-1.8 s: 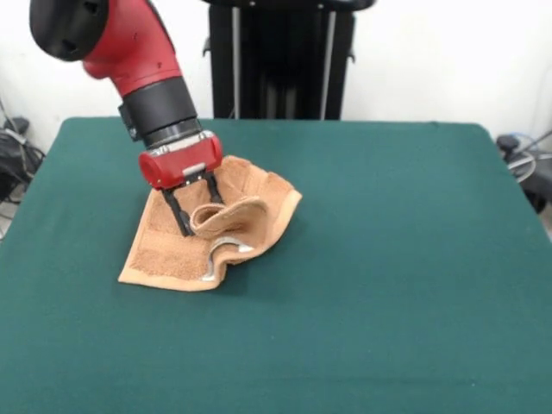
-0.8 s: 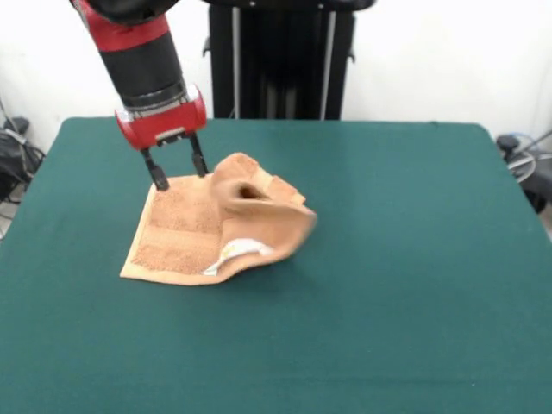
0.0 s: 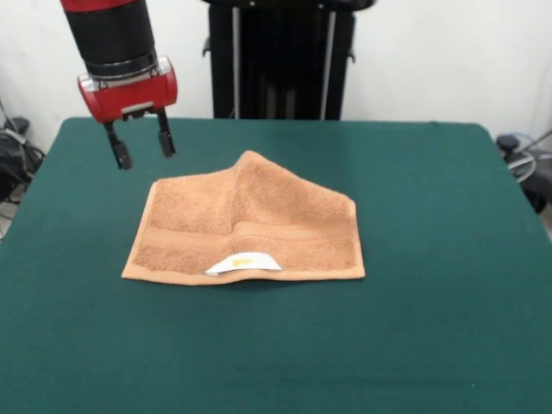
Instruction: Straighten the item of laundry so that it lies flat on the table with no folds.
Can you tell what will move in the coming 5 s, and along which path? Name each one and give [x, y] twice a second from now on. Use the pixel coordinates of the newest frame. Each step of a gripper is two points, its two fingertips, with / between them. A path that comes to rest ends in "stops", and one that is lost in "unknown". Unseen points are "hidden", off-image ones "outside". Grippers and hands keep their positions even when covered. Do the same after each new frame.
gripper: [164, 154]/[132, 164] [166, 152]/[134, 162] [168, 149]/[136, 158] [172, 144]/[141, 153] [170, 140]/[139, 148] [171, 140]/[140, 149] [171, 141]/[140, 150] [202, 142]/[175, 156] [233, 146]/[213, 165] [236, 170]/[217, 191] [242, 187]/[225, 210]

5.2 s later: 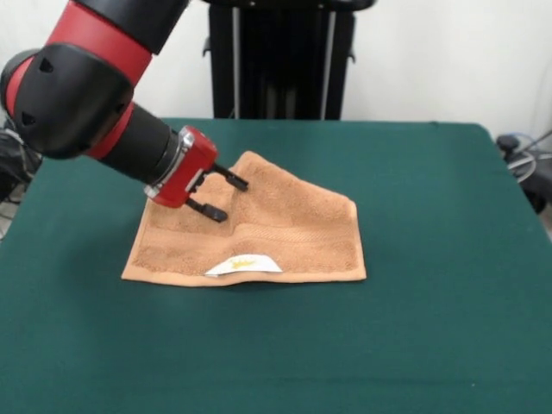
orange towel: [244, 227] [244, 228] [244, 229] [244, 230] [240, 234] [233, 240] [224, 247] [214, 255] [203, 265] [192, 273] [185, 279]
gripper: [242, 180]/[224, 202] [241, 189]/[225, 213] [237, 191]/[223, 216] [236, 194]/[224, 220] [235, 194]/[223, 221] [227, 200]/[215, 228] [214, 208]/[204, 236] [206, 213]/[197, 242] [193, 221]/[184, 251] [178, 230]/[170, 261] [168, 235]/[161, 267]

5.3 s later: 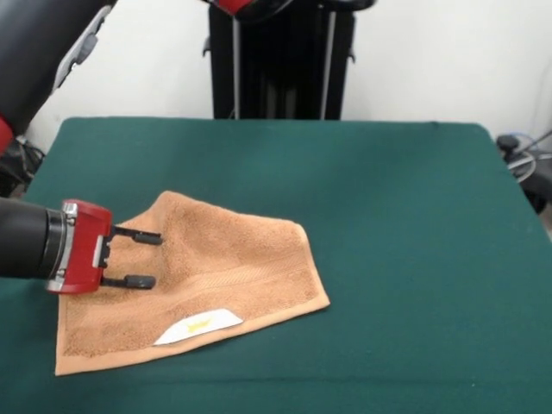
orange towel: [182, 283] [177, 287] stops
gripper: [160, 242]/[154, 275] [155, 246]/[150, 279] [150, 249]/[147, 282] [151, 248]/[148, 282] [177, 243]/[172, 278] [186, 227]/[176, 266] [174, 220]/[160, 260] [207, 238]/[185, 276] [235, 229]/[203, 266] [220, 154]/[179, 189] [227, 37]/[174, 55]

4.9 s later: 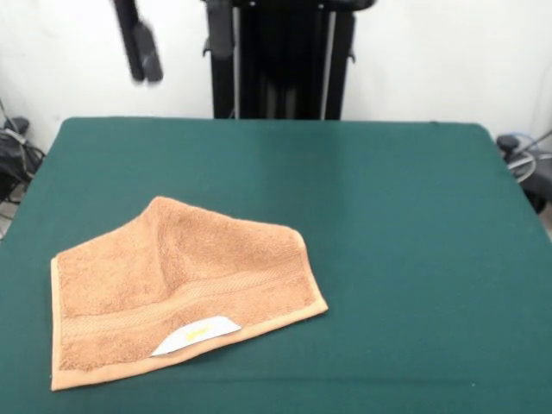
gripper: [214, 69]/[164, 94] outside outside outside outside outside outside outside outside outside outside

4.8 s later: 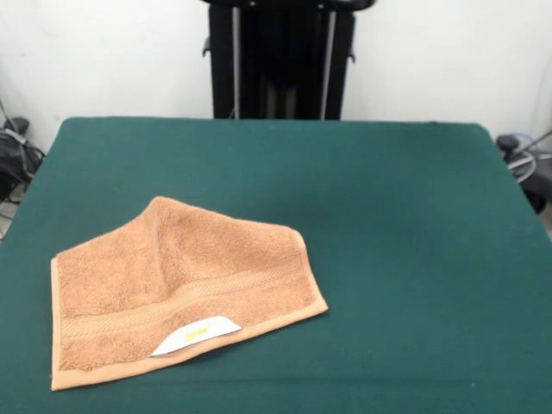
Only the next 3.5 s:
gripper: outside outside [124, 5]/outside [110, 25]/[77, 13] [106, 26]/[73, 14] [130, 8]/outside outside outside

